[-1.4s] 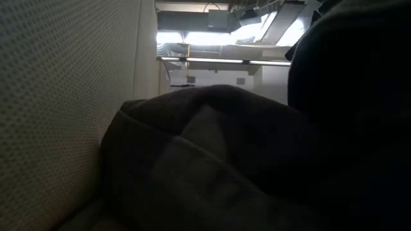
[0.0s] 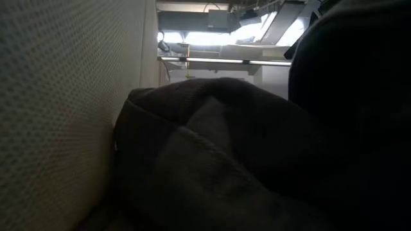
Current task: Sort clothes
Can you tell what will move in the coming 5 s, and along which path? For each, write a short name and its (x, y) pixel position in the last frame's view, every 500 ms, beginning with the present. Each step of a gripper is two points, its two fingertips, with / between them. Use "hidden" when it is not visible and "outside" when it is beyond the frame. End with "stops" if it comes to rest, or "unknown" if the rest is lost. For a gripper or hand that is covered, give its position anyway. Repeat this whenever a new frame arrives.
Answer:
dark grey garment: (275, 142) (275, 142) (275, 142) (275, 142) (275, 142) (275, 142) (275, 142) (274, 141) (301, 142) (302, 125) (292, 86)
black robot gripper: outside outside outside outside outside (316, 50)/(339, 53) (339, 90)/(363, 93) (366, 122)/(382, 125) (340, 125)/(345, 127) (281, 109)/(286, 111) (244, 47)/(249, 49)

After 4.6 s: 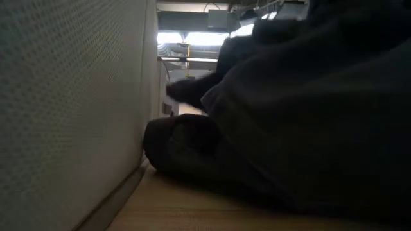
dark grey garment: (302, 122) (289, 77) (284, 83) (279, 90) (277, 85) (274, 81) (271, 77) (272, 63) (227, 33) (197, 39) (173, 55)
black robot gripper: (270, 106)/(274, 108) (238, 32)/(242, 34) (226, 19)/(231, 21) (215, 6)/(220, 8) outside outside outside outside outside outside outside

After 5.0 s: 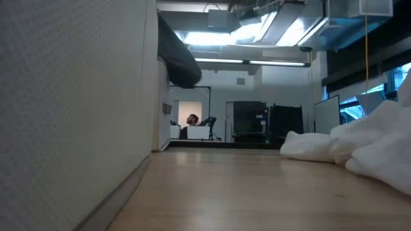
dark grey garment: (173, 55) hidden (163, 26) hidden hidden hidden hidden hidden hidden hidden hidden
white garment: (367, 144) (367, 144) (367, 144) (367, 144) (367, 144) (367, 144) (367, 144) (367, 144) (368, 144) (367, 145) (358, 142)
black robot gripper: outside outside outside outside outside outside outside outside (408, 110)/(390, 108) (407, 134)/(393, 131) (391, 135)/(386, 134)

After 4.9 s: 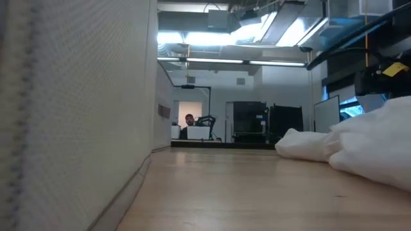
white garment: (363, 143) (340, 140) (304, 121) (268, 101) (231, 82) (229, 81) (226, 81) (222, 76) (225, 76) (225, 75) (206, 65)
black robot gripper: (398, 138)/(393, 137) (363, 123)/(359, 122) (319, 85)/(315, 83) (275, 46)/(271, 45) (231, 8)/(227, 6) outside outside outside outside outside outside

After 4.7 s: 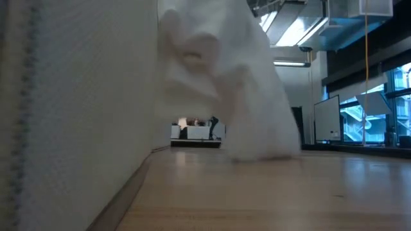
white garment: (225, 74) (194, 58) (173, 44) (185, 37) hidden (167, 9) (173, 10) (173, 10) (173, 10) hidden hidden

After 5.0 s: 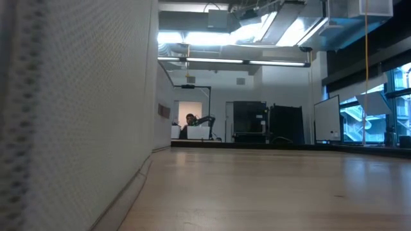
black robot gripper: outside (229, 8)/(252, 17) (229, 10)/(261, 29) (236, 28)/(263, 49) (250, 40)/(275, 64) (267, 49)/(292, 78) (272, 56)/(296, 83) (290, 59)/(315, 84) (308, 62)/(333, 85) (319, 67)/(346, 88) (320, 69)/(347, 90)

